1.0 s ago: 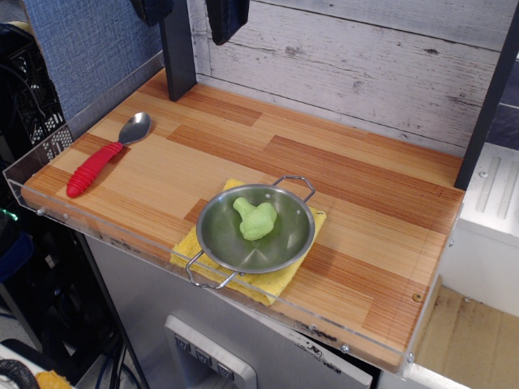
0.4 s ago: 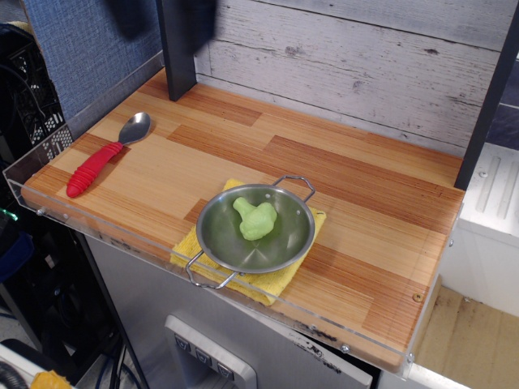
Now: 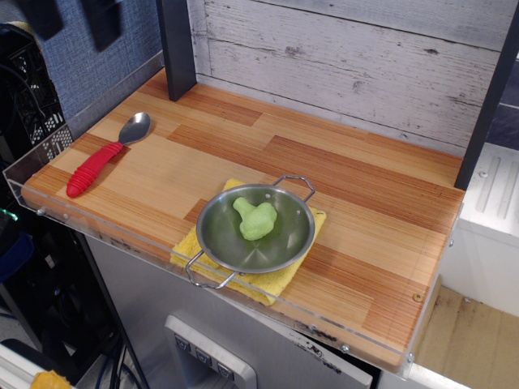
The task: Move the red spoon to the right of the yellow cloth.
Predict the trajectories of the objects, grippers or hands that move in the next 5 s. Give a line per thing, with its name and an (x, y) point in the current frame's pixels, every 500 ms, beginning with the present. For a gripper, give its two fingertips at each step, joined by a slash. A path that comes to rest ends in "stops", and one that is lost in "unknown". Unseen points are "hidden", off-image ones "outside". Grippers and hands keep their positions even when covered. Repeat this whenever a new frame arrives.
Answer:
red-handled spoon: (108, 154) (108, 154) (108, 154) (108, 154) (109, 155) (113, 157) (119, 166) (156, 84) (255, 92) (307, 127) (329, 180)
black robot gripper: (46, 37)/(105, 49) (56, 79)/(104, 95) (70, 125)/(115, 139) (68, 155)/(111, 168) (75, 166)/(116, 180) (87, 170)/(118, 183) (93, 178)/(117, 188) (129, 104)/(158, 112) (227, 119)/(265, 129) (280, 155)/(320, 166) (303, 204)/(342, 216)

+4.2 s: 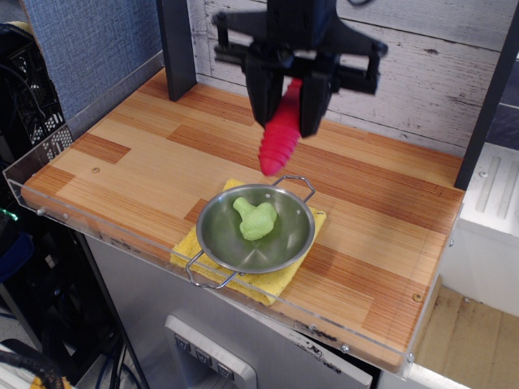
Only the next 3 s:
red-handled spoon: (294, 96) (316, 148) (338, 200) (360, 253) (366, 251) (373, 244) (378, 252)
black robot gripper: (267, 126)/(307, 135) (289, 175)/(329, 186) (312, 224)/(350, 237) (334, 273)/(372, 287) (341, 273)/(378, 287) (348, 267)/(384, 280) (341, 263)/(392, 279)

